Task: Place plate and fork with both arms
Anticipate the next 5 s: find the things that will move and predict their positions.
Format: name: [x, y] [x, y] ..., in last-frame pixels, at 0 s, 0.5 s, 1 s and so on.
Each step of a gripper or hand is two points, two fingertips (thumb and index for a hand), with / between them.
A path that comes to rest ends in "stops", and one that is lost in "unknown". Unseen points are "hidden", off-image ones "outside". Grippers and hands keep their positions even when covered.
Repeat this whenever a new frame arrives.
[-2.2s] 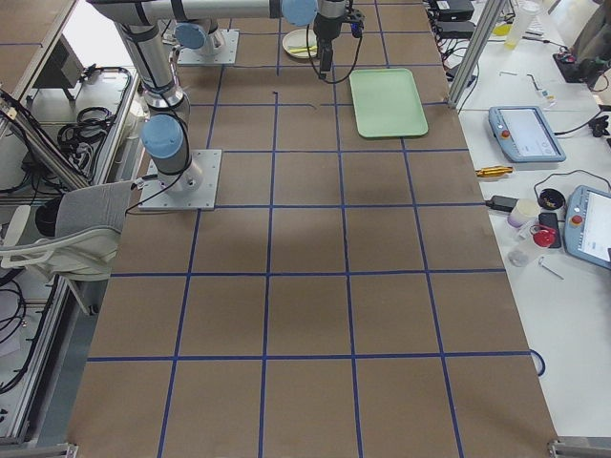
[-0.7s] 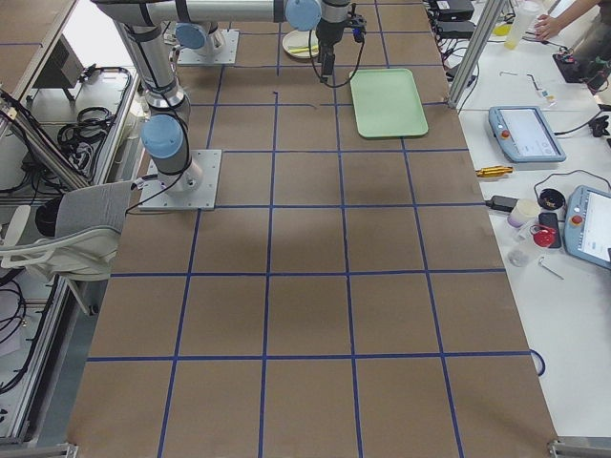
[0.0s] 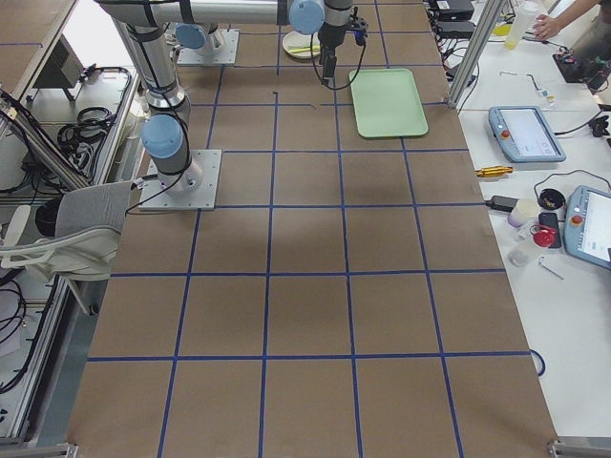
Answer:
white round plate: [304, 44] [304, 44] [304, 44] [304, 44] [304, 44] [304, 44] [304, 44] [304, 44] [304, 44] [307, 40] [313, 33]
yellow plastic fork: [305, 49] [305, 49] [305, 49] [305, 49] [305, 49] [305, 49] [305, 49] [305, 49] [305, 49] [308, 45] [314, 39]
human hand: [537, 24]/[533, 35] [537, 23]/[532, 35] [537, 23]/[532, 34] [537, 23]/[532, 34] [537, 23]/[532, 34] [537, 20]/[532, 31] [537, 13]/[531, 21] [537, 5]/[531, 11] [537, 5]/[531, 10] [541, 12]/[538, 18] [548, 24]/[549, 30]
robot's left gripper: outside/[318, 7] outside/[318, 8] outside/[319, 7] outside/[323, 5] outside/[325, 1] outside/[321, 2] [306, 11]/[310, 18] [300, 23]/[302, 30] [298, 28]/[298, 34] [298, 31]/[297, 32] [302, 28]/[302, 29]

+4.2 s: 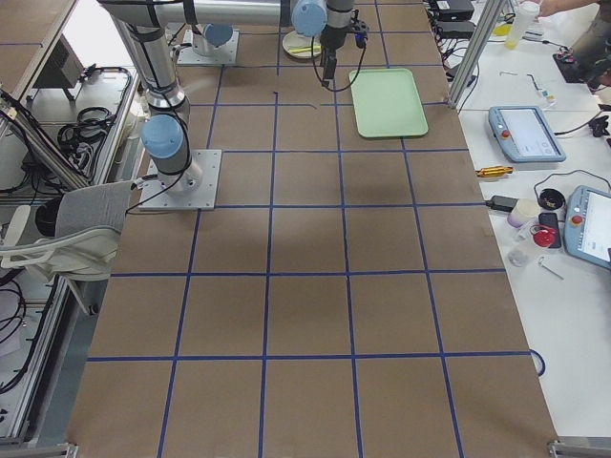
white round plate: [304, 44] [310, 37] [316, 31] [328, 32] [355, 56] [383, 80] [385, 91] [384, 99] stops
yellow plastic fork: [305, 49] [310, 43] [316, 37] [328, 39] [355, 62] [381, 86] [383, 96] [381, 104] stops
pale green spoon: [301, 45] hidden hidden hidden hidden [382, 85] [379, 92] [378, 99] stops
human hand: [537, 5]/[532, 10] [544, 17]/[543, 23] [551, 29]/[554, 36] [555, 38]/[562, 45] stops
robot's left gripper: [298, 30]/[298, 34] [298, 30]/[298, 31] [308, 24]/[308, 25] [328, 21]/[328, 21] [360, 42]/[360, 42] [376, 69]/[376, 69] [376, 78]/[376, 79] [376, 82]/[377, 82] [376, 49]/[379, 55] [361, 21]/[363, 31] [356, 16]/[357, 26]
robot's right gripper: [323, 68]/[325, 86] [324, 68]/[326, 86] [325, 68]/[327, 85] [326, 70]/[328, 87] [326, 72]/[328, 89] [325, 72]/[328, 89] [325, 72]/[327, 89] [328, 71]/[331, 88] [353, 73]/[357, 91] [378, 78]/[383, 94] [388, 93]/[391, 104]

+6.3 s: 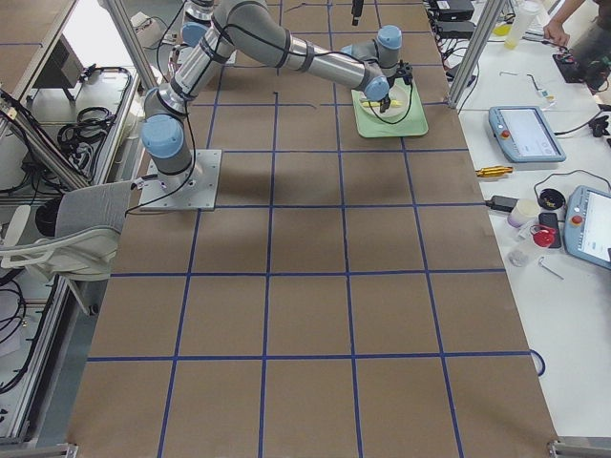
yellow plastic fork: [381, 104] [381, 103] [382, 102] [388, 102] [399, 103] [398, 113] [395, 123] [393, 132] stops
robot's left gripper: [352, 15]/[353, 25] [352, 15]/[353, 26] [352, 15]/[353, 25] [352, 14]/[353, 24] [352, 15]/[353, 25] [349, 18]/[351, 28] [349, 19]/[350, 30] [349, 16]/[351, 27] [344, 8]/[348, 19] outside/[336, 12] outside/[333, 10]
robot's right gripper: [379, 101]/[382, 111] [379, 104]/[381, 112] [380, 106]/[380, 108] [383, 97]/[384, 99] [395, 104]/[396, 106] [394, 123]/[394, 126] [391, 123]/[392, 126] [389, 101]/[391, 118] [364, 81]/[366, 98] [326, 69]/[327, 86] [319, 64]/[321, 81]

